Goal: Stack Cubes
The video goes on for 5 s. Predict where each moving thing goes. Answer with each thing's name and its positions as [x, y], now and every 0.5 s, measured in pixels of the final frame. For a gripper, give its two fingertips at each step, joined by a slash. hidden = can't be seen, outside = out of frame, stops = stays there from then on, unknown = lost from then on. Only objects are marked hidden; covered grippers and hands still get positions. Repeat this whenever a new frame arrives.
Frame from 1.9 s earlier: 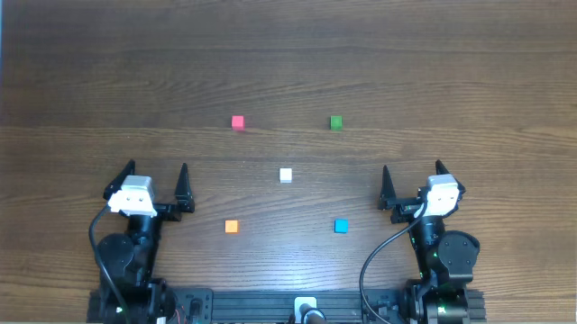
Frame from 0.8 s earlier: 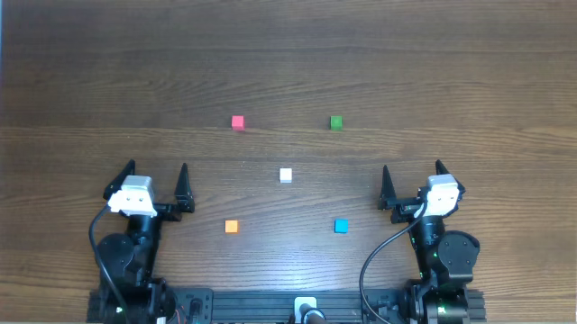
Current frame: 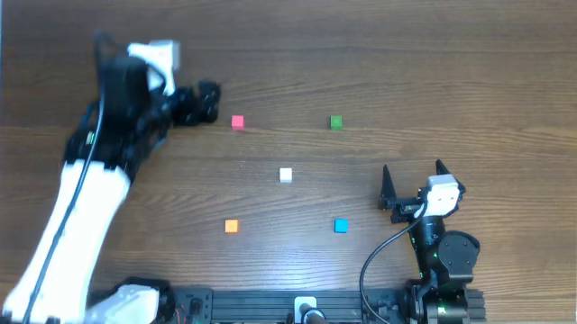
robot's left gripper: [176, 90]/[220, 89] [223, 108]/[261, 107] [221, 123]/[257, 123] [221, 124]/[253, 124] [228, 124]/[251, 125] [232, 123]/[247, 124] [236, 124]/[244, 124] [243, 128]/[252, 128] [294, 169]/[304, 170] [283, 171]/[292, 170] [282, 171]/[291, 171]

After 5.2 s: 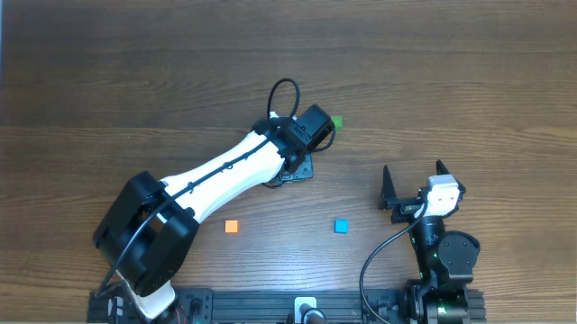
robot's left gripper: [283, 171]/[293, 170] [283, 171]/[293, 171] [283, 173]/[292, 172] [283, 173]/[292, 172] [282, 172]/[291, 171] [282, 171]/[292, 171] [279, 172]/[295, 170] [268, 168]/[310, 164] [249, 176]/[294, 172] [213, 214]/[255, 210] [217, 222]/[256, 218]

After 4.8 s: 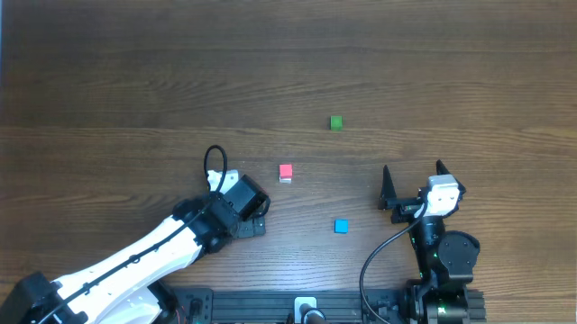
robot's left gripper: [215, 219]/[256, 215] [222, 228]/[255, 225] [230, 228]/[249, 226] [234, 228]/[244, 227] [237, 225]/[246, 224] [268, 170]/[278, 169] [282, 163]/[292, 162] [283, 167]/[292, 166] stops

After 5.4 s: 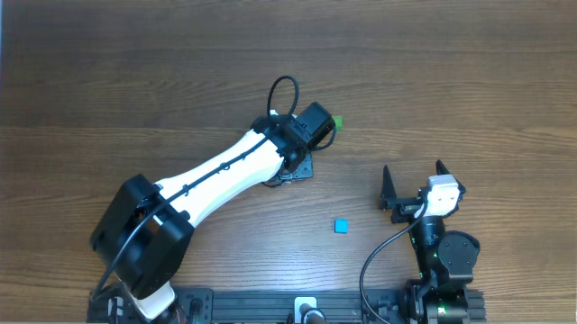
robot's left gripper: [283, 171]/[293, 170] [280, 171]/[296, 170] [266, 158]/[308, 153] [175, 66]/[219, 46] [118, 56]/[167, 40] [111, 133]/[157, 123] [123, 157]/[170, 155] [125, 155]/[173, 157] [136, 162]/[184, 165] stops

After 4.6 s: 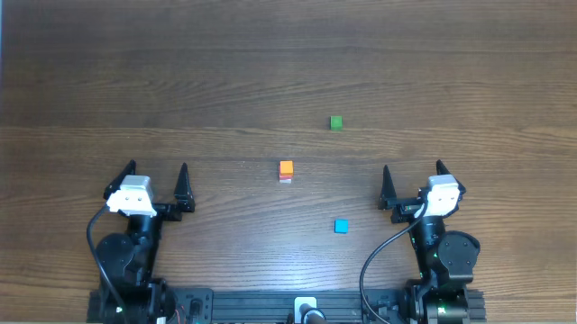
robot's right gripper: [387, 167]/[435, 162] [389, 166]/[437, 161] [384, 168]/[430, 162] [386, 137]/[438, 126] [333, 101]/[376, 93] [315, 117]/[354, 114] [316, 124]/[354, 122] [320, 124]/[352, 123] [327, 122]/[349, 122] [331, 124]/[345, 123] [334, 124]/[342, 124]

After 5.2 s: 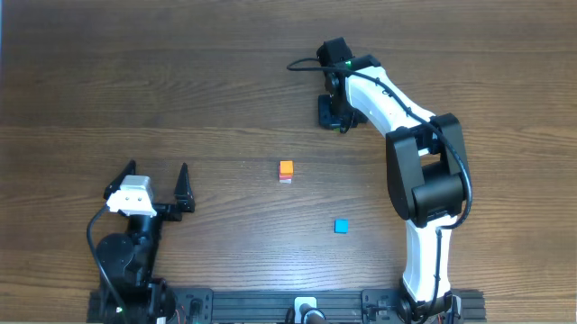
green cube: [338, 123] [316, 120] hidden hidden hidden hidden hidden hidden hidden [287, 164] [287, 164]
robot's right gripper: [335, 124]/[341, 124] [323, 120]/[329, 119] [277, 141]/[284, 139] [286, 154]/[293, 153] [284, 160]/[291, 159] [281, 163]/[288, 162] [282, 164]/[289, 163] [281, 164]/[290, 163] [268, 167]/[304, 162] [272, 167]/[316, 158] [314, 193]/[358, 185]

